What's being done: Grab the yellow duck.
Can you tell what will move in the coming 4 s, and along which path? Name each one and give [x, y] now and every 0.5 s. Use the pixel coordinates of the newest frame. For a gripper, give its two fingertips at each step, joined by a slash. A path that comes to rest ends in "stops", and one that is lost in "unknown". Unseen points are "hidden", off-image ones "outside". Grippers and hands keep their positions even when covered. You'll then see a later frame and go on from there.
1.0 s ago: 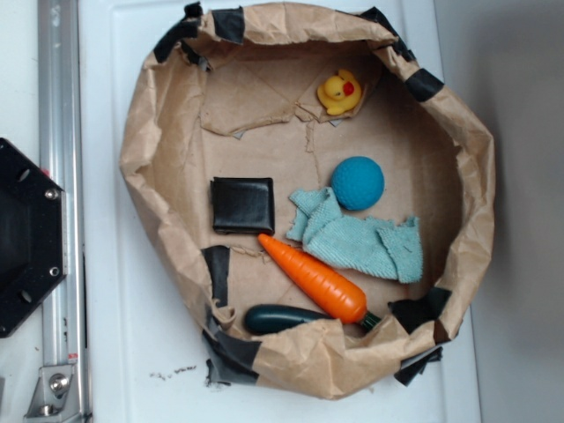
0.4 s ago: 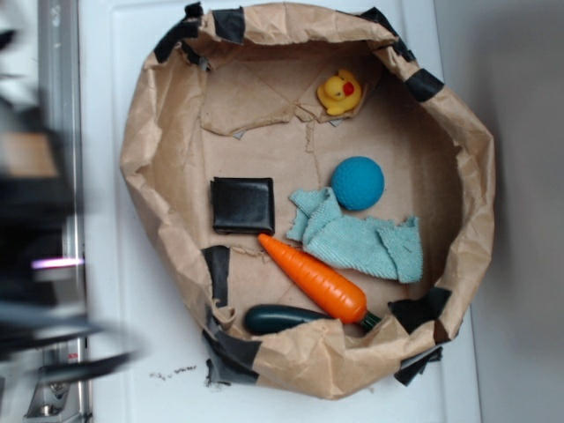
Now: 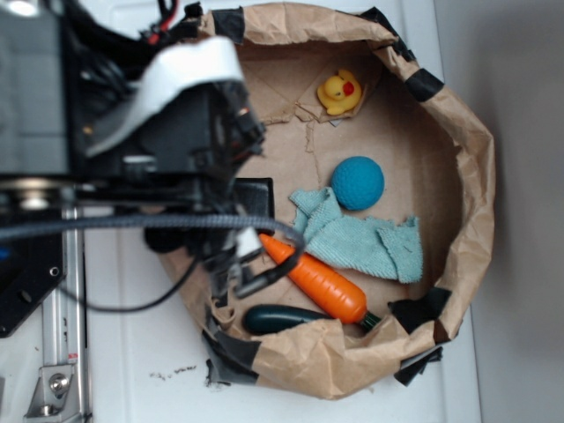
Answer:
blue ball: [358, 183] [359, 179] [362, 175] [368, 169] [373, 163] [368, 161] [358, 162] [335, 173] [322, 179]
black robot gripper: [159, 190]/[234, 146] [237, 159]/[300, 106] [289, 136]/[343, 79] [300, 124]/[353, 74] [312, 112]/[363, 69] [314, 104]/[358, 72] [308, 99]/[344, 79] [284, 115]/[320, 100] [269, 125]/[306, 113]

